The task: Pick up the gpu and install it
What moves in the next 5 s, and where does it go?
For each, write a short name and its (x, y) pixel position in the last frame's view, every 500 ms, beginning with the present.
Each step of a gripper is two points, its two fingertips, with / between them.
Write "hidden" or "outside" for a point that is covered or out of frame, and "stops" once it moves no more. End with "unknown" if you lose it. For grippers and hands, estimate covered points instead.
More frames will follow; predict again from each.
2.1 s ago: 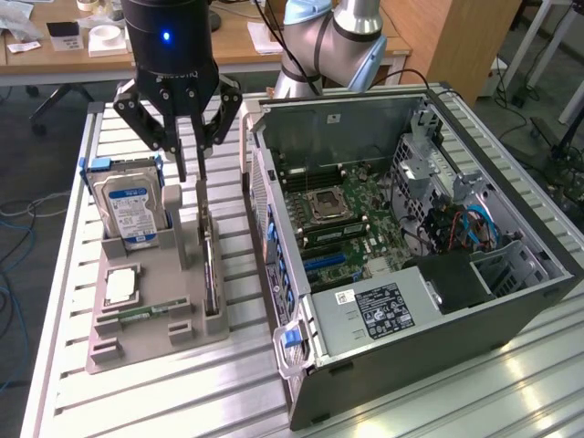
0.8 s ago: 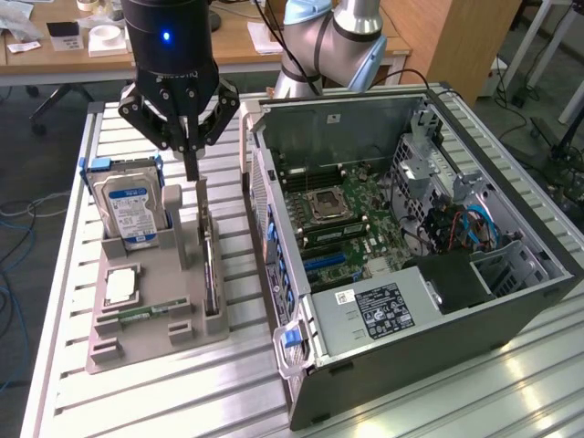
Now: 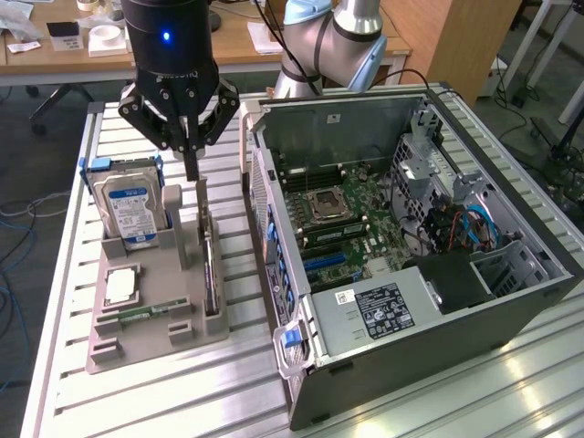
black two-finger gripper: (190, 181)/(196, 180) (185, 181)/(201, 179) (181, 181)/(205, 178) (179, 182)/(207, 178) (179, 182)/(207, 178) (179, 184)/(208, 181) (180, 188)/(208, 185) (181, 195)/(209, 191) (182, 202)/(209, 198) (183, 208)/(210, 204) (184, 213)/(210, 209)

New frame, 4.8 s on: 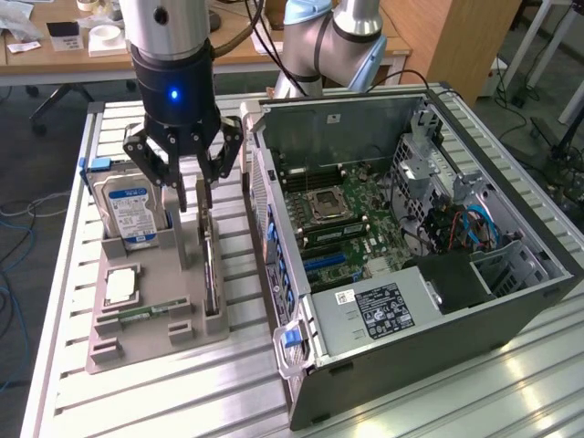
black two-finger gripper: (183, 211)/(210, 207) (185, 217)/(211, 213) (185, 220)/(211, 216) (185, 221)/(211, 217) (186, 224)/(211, 221) (186, 229)/(212, 225) (187, 233)/(212, 230) (188, 238)/(213, 234) (188, 242)/(213, 238) (189, 246)/(214, 243) (190, 247)/(214, 243)

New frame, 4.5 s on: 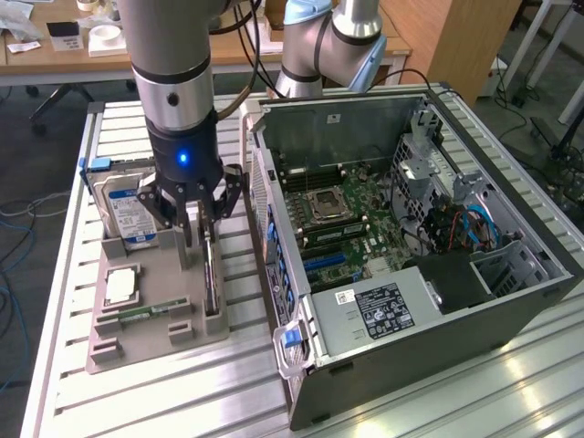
black two-finger gripper: (189, 246)/(214, 243) (190, 247)/(214, 243) (190, 248)/(214, 244) (191, 250)/(215, 246) (192, 253)/(216, 249) (193, 255)/(217, 252) (194, 257)/(218, 254) (195, 259)/(218, 255) (196, 263)/(219, 259) (196, 266)/(219, 263) (197, 269)/(219, 265)

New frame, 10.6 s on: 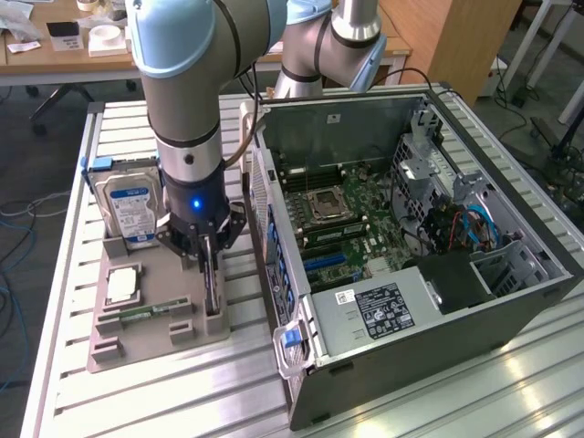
graphics card: (208, 254) (207, 251) (207, 249) (207, 247) (207, 245) (206, 240) (205, 235) (204, 228) (203, 220) (202, 212) (201, 203)
black two-finger gripper: (202, 272)/(216, 270) (201, 268)/(216, 266) (201, 266)/(216, 264) (200, 265)/(215, 263) (200, 263)/(215, 261) (199, 257)/(215, 255) (198, 250)/(214, 249) (197, 243)/(213, 241) (196, 235)/(212, 233) (195, 226)/(211, 224) (194, 217)/(211, 215)

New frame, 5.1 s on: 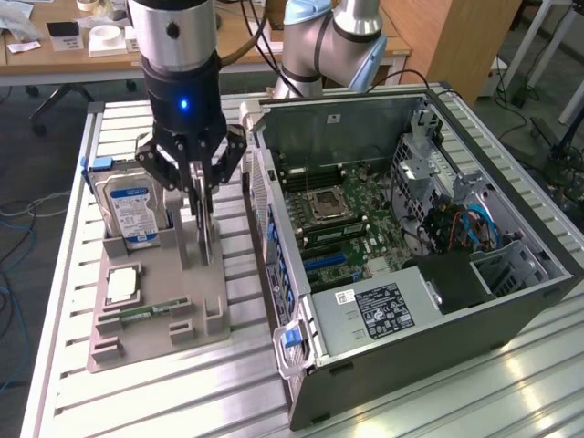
graphics card: (201, 202) (200, 192) (199, 183) (197, 172) (196, 161) (195, 149) (193, 138) (192, 127) (190, 117) (189, 106) (189, 105)
black two-finger gripper: (193, 215)/(211, 214) (192, 205)/(210, 203) (191, 195)/(209, 193) (189, 184)/(208, 182) (187, 172)/(207, 170) (186, 160)/(206, 158) (184, 150)/(205, 148) (183, 139)/(204, 137) (181, 129)/(203, 127) (180, 119)/(202, 117) (180, 118)/(202, 116)

